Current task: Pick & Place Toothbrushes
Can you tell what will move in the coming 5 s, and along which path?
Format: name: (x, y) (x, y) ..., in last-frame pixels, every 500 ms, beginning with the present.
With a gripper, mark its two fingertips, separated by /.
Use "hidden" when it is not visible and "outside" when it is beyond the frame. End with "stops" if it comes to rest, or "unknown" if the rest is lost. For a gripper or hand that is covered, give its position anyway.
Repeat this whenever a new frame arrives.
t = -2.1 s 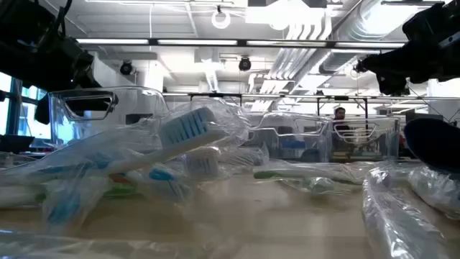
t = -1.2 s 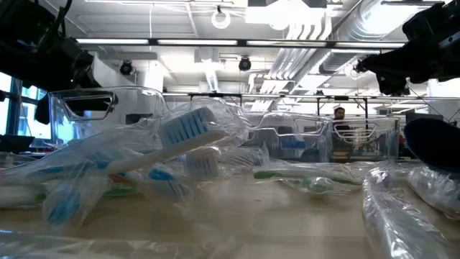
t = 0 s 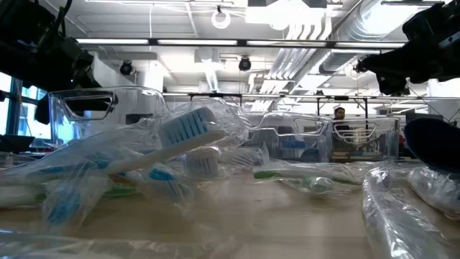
robot's left gripper: (114, 104)/(110, 111) (114, 104)/(110, 111) (114, 104)/(110, 111) (114, 104)/(110, 111) (113, 106)/(112, 105) (113, 105)/(112, 105) (117, 97)/(115, 97) (118, 89)/(115, 88) stops
robot's right gripper: (363, 66)/(363, 66) (363, 66)/(363, 66) (362, 64)/(362, 64) (362, 64)/(362, 64) (363, 62)/(362, 62) (364, 61)/(364, 61) (371, 56)/(371, 57) (371, 56)/(371, 56) (372, 56)/(371, 56) (360, 45)/(360, 45) (342, 64)/(342, 64)

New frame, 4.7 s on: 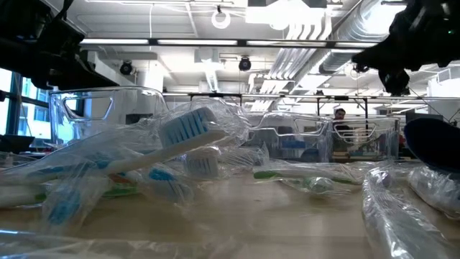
robot's left gripper: (118, 89)/(116, 89) (118, 89)/(116, 89) (117, 89)/(116, 90) (116, 93)/(114, 93) (114, 97)/(112, 98) stops
robot's right gripper: (352, 62)/(352, 62) (337, 55)/(337, 55) (347, 59)/(347, 59) (370, 85)/(370, 85) (361, 79)/(361, 79) (352, 86)/(352, 86) (352, 114)/(362, 117) (366, 139)/(379, 139) (378, 157)/(389, 155) (378, 172)/(389, 171) (382, 172)/(385, 171)

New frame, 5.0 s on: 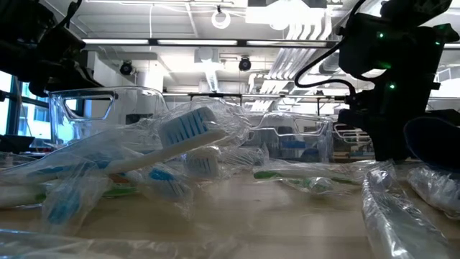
wrapped white toothbrush: (386, 168) (375, 141) (363, 114) (352, 88) (341, 66) (340, 66) (349, 89) (357, 113) (363, 128) (369, 143) (363, 158)
robot's right gripper: (382, 172)/(385, 171) (389, 171)/(389, 171) (362, 137)/(362, 138) (330, 73)/(330, 73) (321, 40)/(321, 40) (334, 47)/(334, 47) (344, 81)/(344, 81) (350, 105)/(350, 105) (355, 117)/(356, 117) (354, 130)/(354, 130) (349, 128)/(353, 128)

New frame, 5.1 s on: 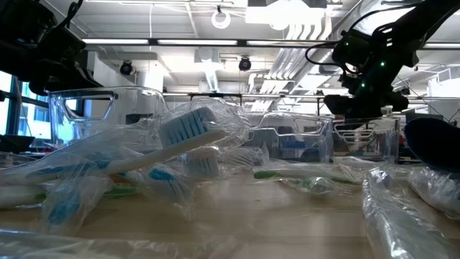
robot's right gripper: (348, 127)/(354, 127) (329, 87)/(333, 88) (314, 54)/(314, 57) (332, 70)/(333, 73) (349, 80)/(349, 81) (334, 13)/(334, 13) (370, 51)/(370, 51) (424, 105)/(424, 105) (440, 127)/(440, 127) (441, 133)/(446, 133) outside

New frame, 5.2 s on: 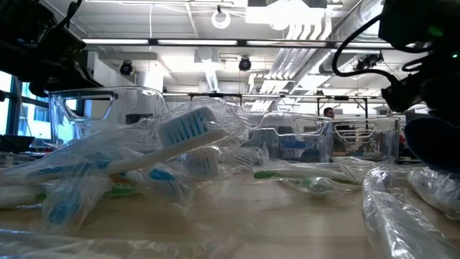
wrapped purple toothbrush: (413, 171) (413, 171) (411, 170) (404, 150) (397, 129) (352, 74) (306, 27) (290, 53) (274, 79) (266, 99) (269, 107)
robot's right gripper: outside outside outside outside (432, 138)/(433, 139) (351, 64)/(351, 66) (307, 35)/(307, 37) (279, 45)/(280, 46) (273, 83)/(274, 84) (285, 116)/(286, 117) (290, 123)/(291, 123)

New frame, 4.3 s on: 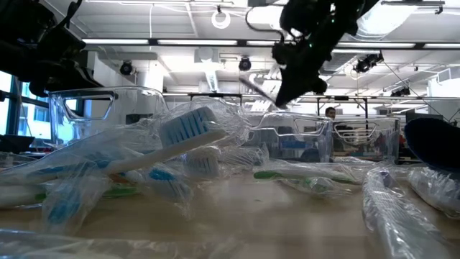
wrapped purple toothbrush: (264, 95) (268, 104) (271, 113) (274, 122) (277, 136) (280, 151) (282, 160) stops
robot's right gripper: (279, 107)/(280, 107) (288, 118)/(289, 118) (291, 125)/(292, 125) (295, 130)/(296, 130) (294, 127)/(298, 129) (286, 83)/(286, 83) (301, 47)/(301, 47) (316, 23)/(316, 23) (318, 25)/(318, 25) (320, 39)/(320, 39) (324, 33)/(324, 33)

